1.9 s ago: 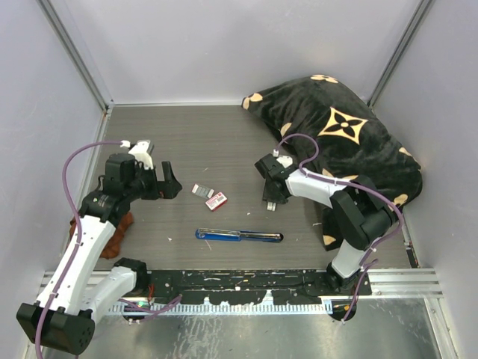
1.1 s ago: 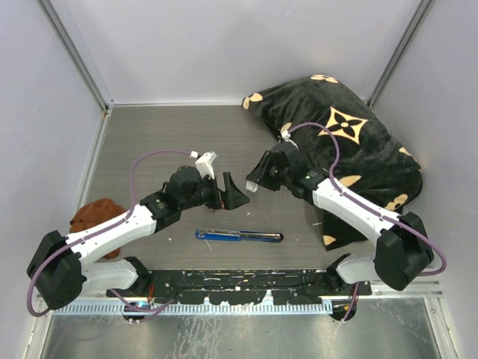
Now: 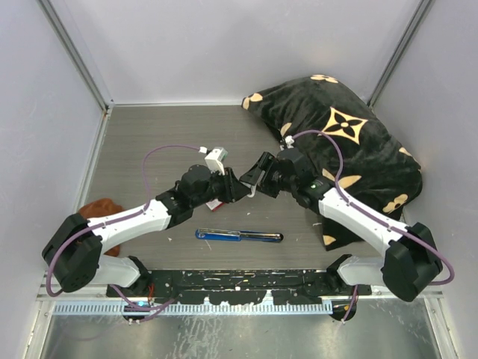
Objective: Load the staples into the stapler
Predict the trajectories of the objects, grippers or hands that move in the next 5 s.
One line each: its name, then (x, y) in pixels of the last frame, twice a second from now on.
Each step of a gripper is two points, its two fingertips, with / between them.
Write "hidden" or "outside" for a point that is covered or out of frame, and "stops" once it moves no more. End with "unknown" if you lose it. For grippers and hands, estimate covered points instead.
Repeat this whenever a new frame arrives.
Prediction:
small white stapler: (252, 188) (246, 206) (244, 225) (245, 228) (242, 213) (240, 195) (238, 191) (236, 191) (236, 187) (236, 186) (237, 182)
robot's left gripper: (245, 188)/(249, 189) (239, 205)/(242, 208) (238, 224)/(239, 228) (238, 226)/(239, 230) (204, 192)/(219, 190) (217, 200)/(222, 188) (222, 195)/(224, 186) (224, 193)/(225, 186) (224, 192)/(225, 185) (226, 193)/(227, 187) (228, 187)/(228, 182)
robot's right gripper: (241, 179)/(254, 187) (251, 188)/(266, 186) (245, 222)/(249, 210) (243, 226)/(243, 220) (245, 210)/(247, 202) (241, 192)/(243, 184) (239, 193)/(241, 184) (237, 192)/(240, 183) (237, 189)/(240, 180) (237, 187)/(239, 178) (237, 183)/(240, 174)

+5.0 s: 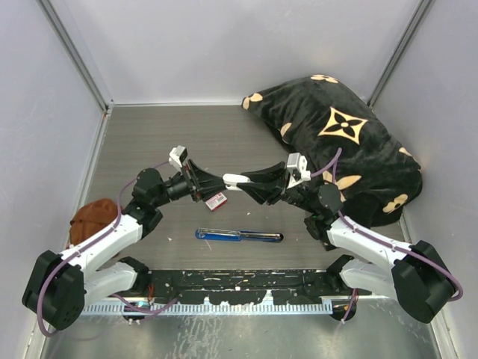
small white stapler: (237, 182) (238, 182) (235, 191) (229, 205) (226, 211) (226, 211) (227, 211) (233, 198) (232, 200) stops
robot's left gripper: (228, 186)/(228, 181) (228, 182)/(228, 181) (227, 186)/(227, 185) (220, 203)/(221, 202) (217, 207)/(218, 206) (217, 205)/(217, 205) (216, 205)/(217, 204) (209, 216)/(211, 215) (206, 195)/(218, 190) (213, 200)/(222, 193) (217, 204)/(223, 199)
robot's right gripper: (238, 183)/(240, 174) (239, 183)/(241, 174) (238, 191)/(248, 174) (236, 194)/(247, 175) (220, 210)/(227, 191) (219, 212)/(224, 197) (223, 208)/(225, 202) (230, 196)/(233, 190) (230, 200)/(232, 193) stops

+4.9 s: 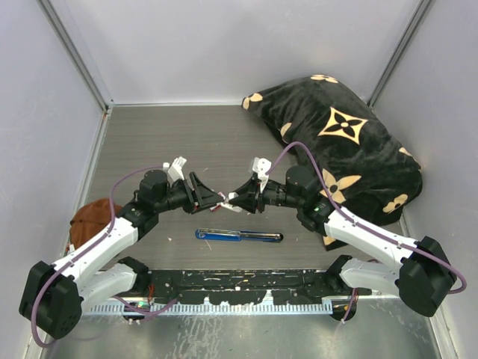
small white stapler: (233, 202) (234, 203) (232, 204) (228, 201) (226, 203) (224, 205) (225, 205) (236, 203) (248, 205) stops
robot's left gripper: (216, 203)/(223, 198) (224, 202)/(225, 201) (218, 199)/(219, 198) (212, 198)/(212, 197) (206, 201)/(207, 200) (206, 201)/(206, 201) (205, 203)/(206, 203) (193, 211)/(207, 203) (176, 206)/(195, 198) (175, 208)/(195, 200) (176, 203)/(196, 198)
robot's right gripper: (229, 201)/(231, 194) (232, 200)/(234, 193) (241, 201)/(244, 194) (247, 202)/(262, 186) (243, 187)/(261, 185) (234, 200)/(246, 202) (235, 201)/(238, 202) (246, 197)/(250, 198) (255, 200)/(260, 201) (256, 200)/(262, 201) (259, 186)/(276, 189)

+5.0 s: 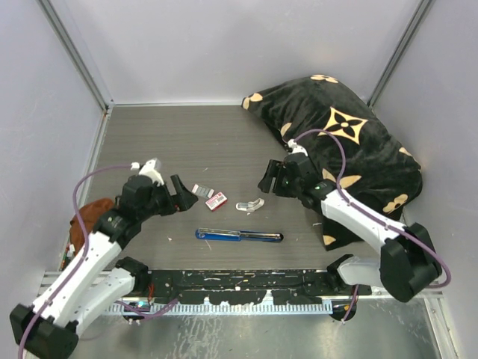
robot's left gripper: (176, 202)/(197, 197) (196, 185)/(204, 184) (196, 189)/(200, 189) stops
robot's right gripper: (259, 185)/(277, 188) (267, 176)/(285, 176) (268, 184)/(286, 183) stops

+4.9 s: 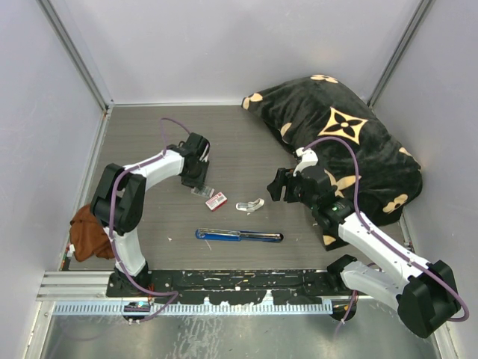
tray of silver staples: (202, 191) (202, 191) (202, 191) (202, 191) (203, 192) (204, 193) (206, 195) (209, 195) stops
robot's left gripper: (195, 187)/(202, 189) (197, 189)/(200, 189) (193, 189)/(196, 190) (192, 188)/(200, 190) (187, 185)/(197, 186) (192, 187)/(194, 188) (196, 197)/(197, 197) (200, 198)/(201, 197) stops
robot's right gripper: (269, 187)/(287, 185) (269, 187)/(287, 185) (269, 187)/(287, 185) (268, 187)/(286, 185) (258, 193)/(274, 190) (252, 188)/(268, 186) (229, 186)/(244, 183) (210, 188)/(218, 186) (209, 191)/(215, 189) (213, 190)/(216, 189) (218, 189)/(220, 188)

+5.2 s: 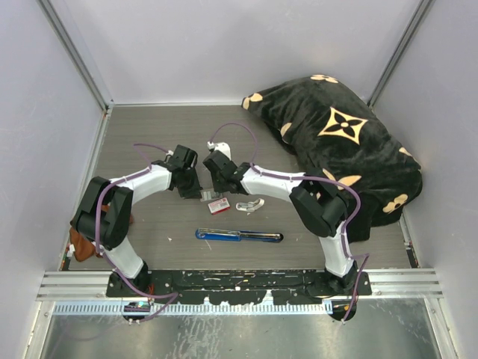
robot's right gripper: (219, 185)/(221, 185) (217, 189)/(220, 188) (210, 192)/(216, 191) (214, 191)/(220, 189) (213, 187)/(220, 186) (212, 189)/(219, 187) (206, 189)/(213, 187) (212, 189)/(220, 187) (214, 190)/(222, 189) (216, 188)/(220, 188) (216, 187)/(220, 187)

